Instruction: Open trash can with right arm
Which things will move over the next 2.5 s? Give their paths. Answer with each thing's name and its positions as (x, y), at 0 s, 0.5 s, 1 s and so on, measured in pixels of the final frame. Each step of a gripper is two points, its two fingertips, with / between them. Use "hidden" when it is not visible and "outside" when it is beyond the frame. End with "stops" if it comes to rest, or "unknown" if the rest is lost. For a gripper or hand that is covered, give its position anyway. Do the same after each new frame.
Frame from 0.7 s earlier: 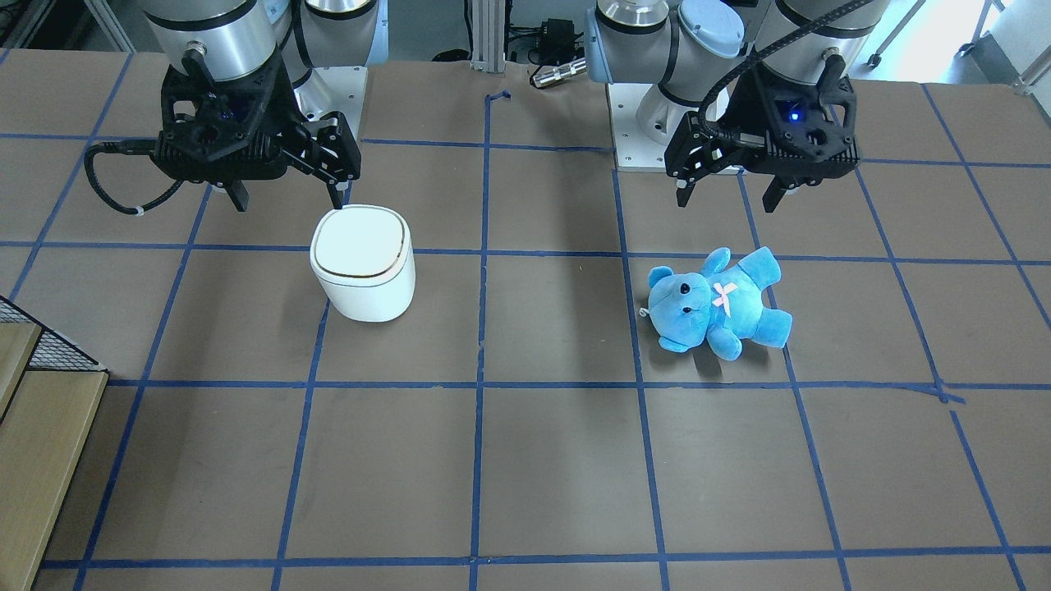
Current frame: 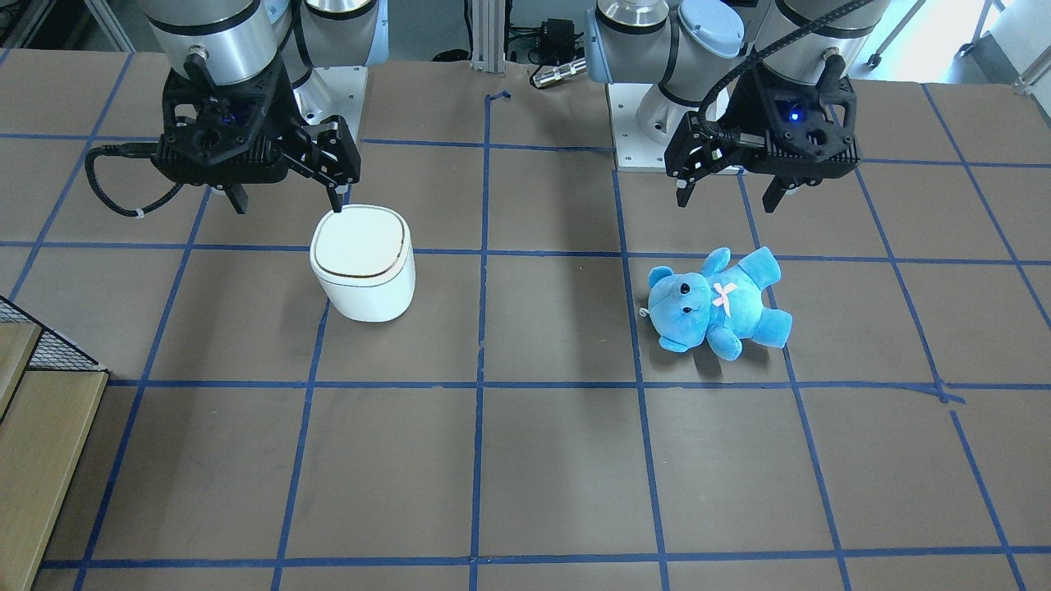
left gripper: (241, 212)/(337, 210) (262, 223)/(339, 222) (302, 243)/(339, 242) (336, 259)/(339, 259) stops

